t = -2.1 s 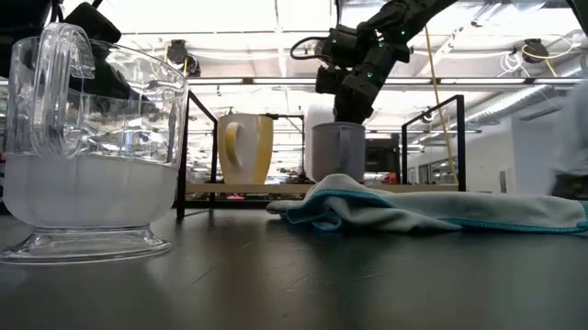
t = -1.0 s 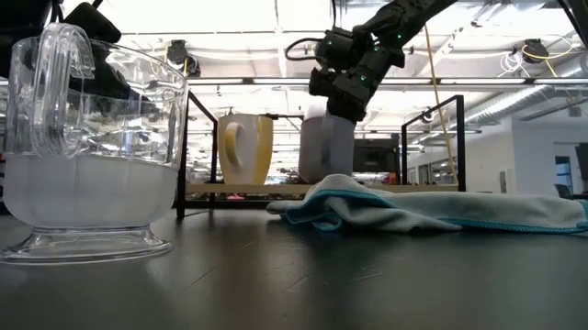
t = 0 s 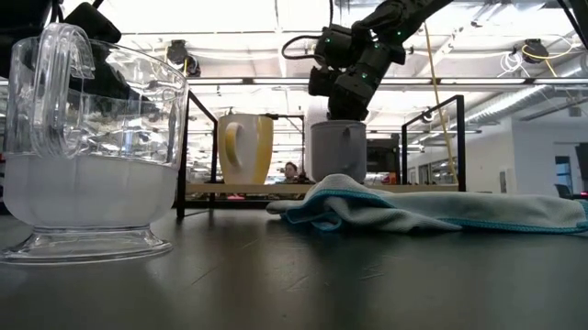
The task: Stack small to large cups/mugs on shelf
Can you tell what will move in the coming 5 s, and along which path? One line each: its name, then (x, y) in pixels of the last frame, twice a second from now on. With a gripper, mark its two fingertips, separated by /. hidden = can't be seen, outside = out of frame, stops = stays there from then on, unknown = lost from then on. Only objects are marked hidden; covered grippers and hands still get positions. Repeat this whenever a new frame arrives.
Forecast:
left gripper: (149, 99)/(140, 101) (149, 99)/(140, 101) (149, 99)/(140, 101) (149, 99)/(140, 101) (149, 99)/(140, 101) (151, 100)/(142, 101) (156, 94)/(146, 96) (146, 76)/(137, 79) (136, 57)/(128, 62) (128, 42)/(121, 47) (127, 40)/(119, 46)
right gripper: (338, 140)/(341, 142) (332, 136)/(335, 138) (325, 122)/(331, 120) (333, 82)/(340, 80) outside outside outside outside outside (484, 36)/(490, 33) (472, 35)/(478, 34)

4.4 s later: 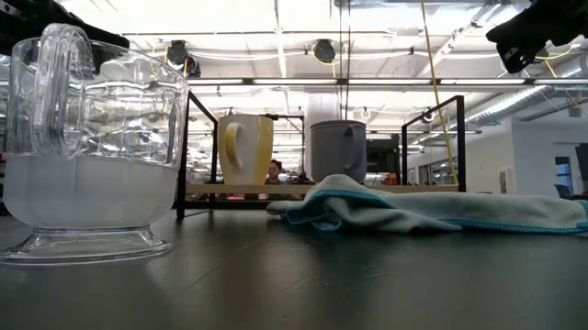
left gripper: (129, 42)/(121, 48) (127, 41)/(119, 47) (125, 39)/(118, 46) (124, 38)/(117, 45) (124, 38)/(117, 44) (124, 39)/(117, 45) (117, 17)/(109, 23) (110, 2)/(103, 7) (110, 1)/(103, 6) (112, 0)/(104, 4) outside
right gripper: (486, 37)/(492, 33) (474, 35)/(481, 34) (463, 33)/(469, 35) (456, 40)/(462, 43) (458, 57)/(463, 59) stops

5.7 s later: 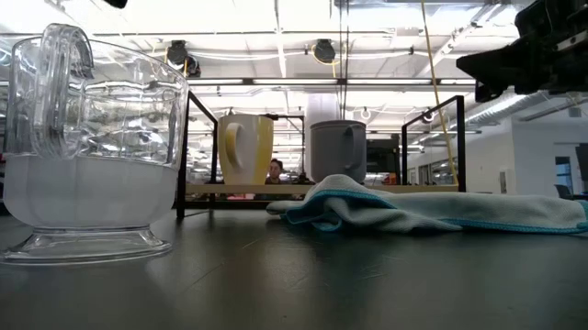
clear footed mug: (94, 148) (94, 148) (94, 148) (94, 148) (94, 148) (93, 149) (86, 149) (80, 149) (99, 100) (124, 38) (125, 28)
left gripper: outside outside outside outside (145, 104)/(167, 73) (134, 134)/(154, 97) (139, 146)/(154, 122) (144, 159)/(153, 147) (146, 107)/(154, 104) (147, 38)/(156, 43) (134, 26)/(141, 33)

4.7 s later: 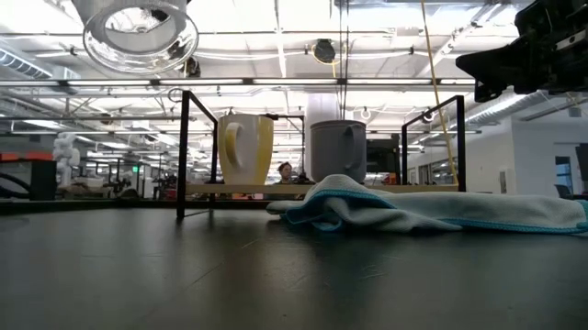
clear footed mug: (134, 14) (119, 38) (117, 56) (165, 49) (253, 14) (356, 5) (396, 29) (389, 63) (387, 65) (398, 36) (405, 61)
left gripper: (147, 11)/(156, 18) (125, 35)/(131, 43) (116, 55)/(118, 63) (162, 57)/(156, 66) (252, 22)/(243, 29) (338, 9)/(340, 5) (389, 37)/(386, 33) (385, 68)/(382, 64) (381, 67)/(379, 64) (386, 33)/(384, 37) (388, 60)/(385, 61)
right gripper: (456, 60)/(461, 63) (455, 62)/(461, 65) (455, 63)/(460, 66) (455, 63)/(460, 66) (456, 65)/(461, 68) (456, 72)/(461, 75) stops

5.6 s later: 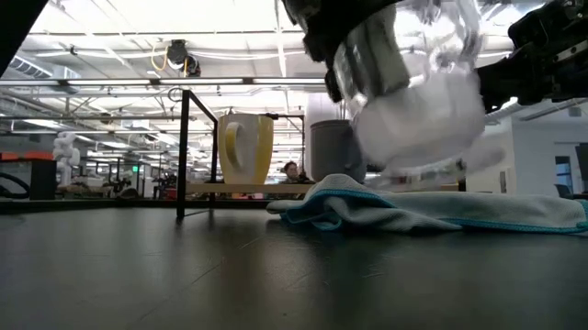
clear footed mug: (413, 92) (401, 126) (389, 160) (393, 160) stops
left gripper: (390, 93)/(387, 90) (388, 130)/(385, 124) (386, 166)/(384, 159) (398, 157)/(409, 147) (399, 84)/(369, 71) outside outside outside outside (141, 106)/(134, 104) (141, 104)/(133, 102)
right gripper: (456, 77)/(461, 80) (456, 78)/(461, 81) (456, 79)/(461, 82) (456, 79)/(462, 82) (457, 79)/(463, 82) (459, 73)/(465, 76) (460, 71)/(466, 74) (458, 64)/(464, 66) (455, 47)/(461, 50) (452, 31)/(457, 34) (420, 38)/(433, 45)

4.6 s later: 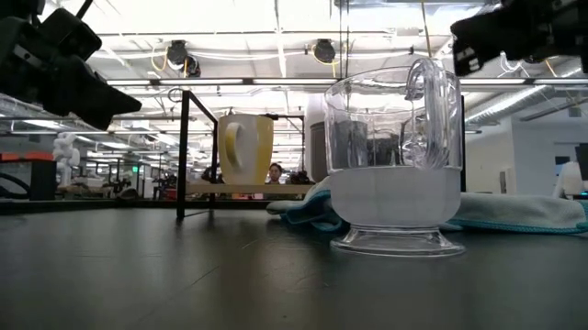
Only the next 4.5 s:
clear footed mug: (395, 160) (395, 160) (395, 160) (395, 160) (395, 160) (395, 160) (395, 160) (395, 160) (395, 160) (422, 141)
right gripper: (451, 27)/(457, 31) (412, 41)/(427, 48) (375, 51)/(401, 62) (369, 79)/(374, 66) (363, 105)/(359, 72) (367, 122)/(360, 83) (373, 134)/(359, 94) (373, 141)/(357, 99) (371, 147)/(358, 105) (378, 140)/(367, 118)

